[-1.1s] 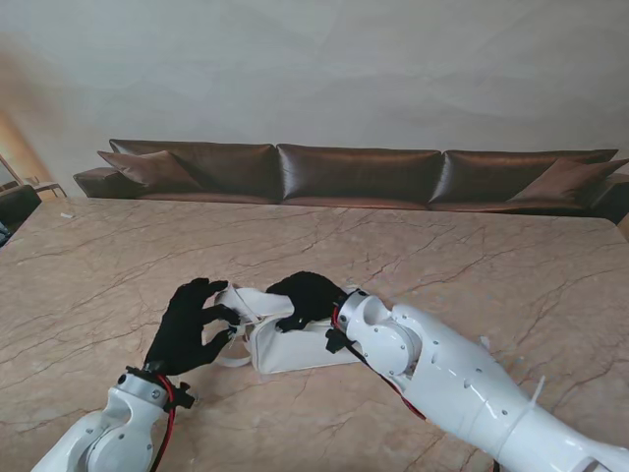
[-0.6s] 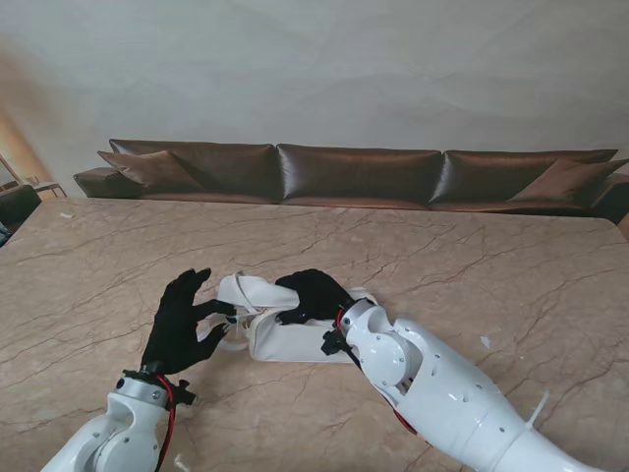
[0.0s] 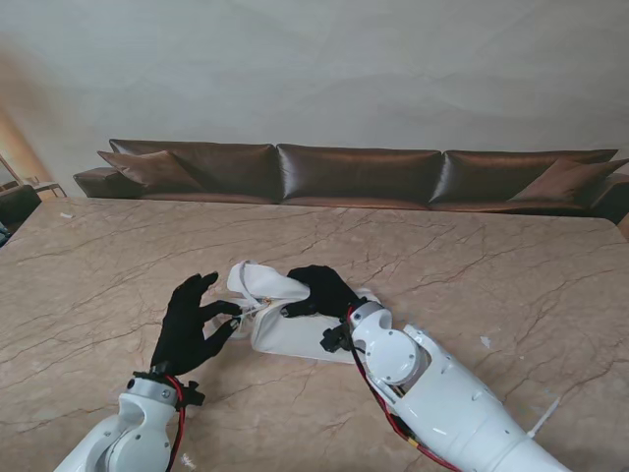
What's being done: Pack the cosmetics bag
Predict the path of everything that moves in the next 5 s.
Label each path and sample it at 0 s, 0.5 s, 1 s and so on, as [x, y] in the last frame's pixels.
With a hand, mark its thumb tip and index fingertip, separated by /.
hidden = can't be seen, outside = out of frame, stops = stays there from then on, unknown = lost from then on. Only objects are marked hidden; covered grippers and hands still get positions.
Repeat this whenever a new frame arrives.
white cosmetics bag: [304, 315] [308, 309] [311, 303] [311, 297] [311, 294] [312, 300] [315, 302] [317, 287] [306, 294] [307, 301] [312, 306]
left hand: [236, 323]/[240, 313] [232, 323]/[236, 314] [235, 330]/[239, 321] [253, 349]/[254, 339] [256, 354]/[258, 341] [237, 338]/[240, 315] [221, 325]/[219, 291] [211, 307]/[210, 274] [214, 302]/[214, 271] [219, 300]/[219, 269] [224, 296]/[225, 265]
right hand: [283, 312]/[288, 276] [293, 303]/[300, 268] [301, 295]/[311, 261] [307, 286]/[322, 255] [310, 282]/[327, 251] [307, 290]/[321, 255] [307, 297]/[311, 257] [310, 288]/[304, 248] [291, 292]/[285, 258] [305, 288]/[299, 256] [333, 284]/[329, 252]

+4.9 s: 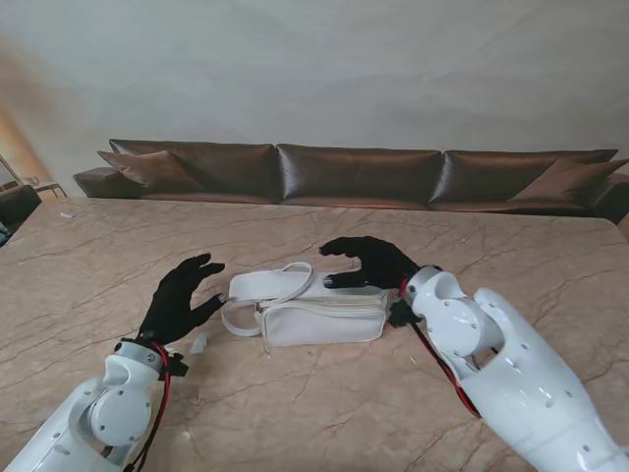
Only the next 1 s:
left hand: [223, 297]/[224, 265] [232, 293]/[231, 262] [236, 292]/[235, 261]
right hand: [325, 282]/[320, 251] [374, 293]/[372, 259] [393, 306]/[393, 269]

